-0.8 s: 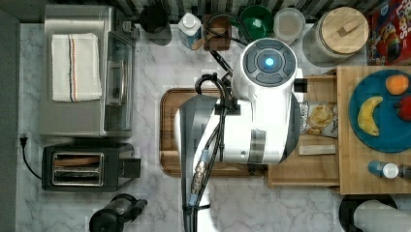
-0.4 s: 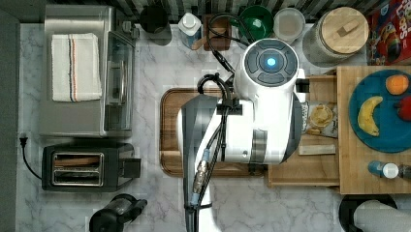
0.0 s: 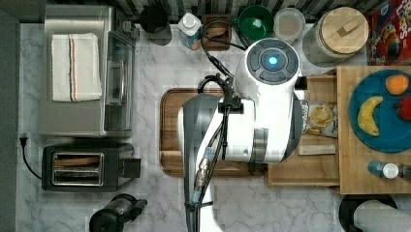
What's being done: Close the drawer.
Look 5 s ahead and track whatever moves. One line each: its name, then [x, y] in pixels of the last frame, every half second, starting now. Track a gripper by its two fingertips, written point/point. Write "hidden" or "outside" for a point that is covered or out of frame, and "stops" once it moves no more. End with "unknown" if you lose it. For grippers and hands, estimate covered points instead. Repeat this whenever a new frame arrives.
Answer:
wooden drawer with black handle: [304, 131] [304, 131] [304, 131] [304, 131] [304, 131] [304, 131] [312, 131] [322, 131] [340, 131] [360, 131] [370, 131]
gripper: [251, 110]/[240, 101] [251, 112]/[221, 99] [224, 116]/[197, 111] [214, 128]/[205, 128] [224, 131]/[219, 131] [237, 133]/[232, 134] [255, 126]/[251, 127] [268, 120]/[263, 121] [281, 113]/[277, 114] [308, 113]/[303, 114] [314, 111]/[309, 112]

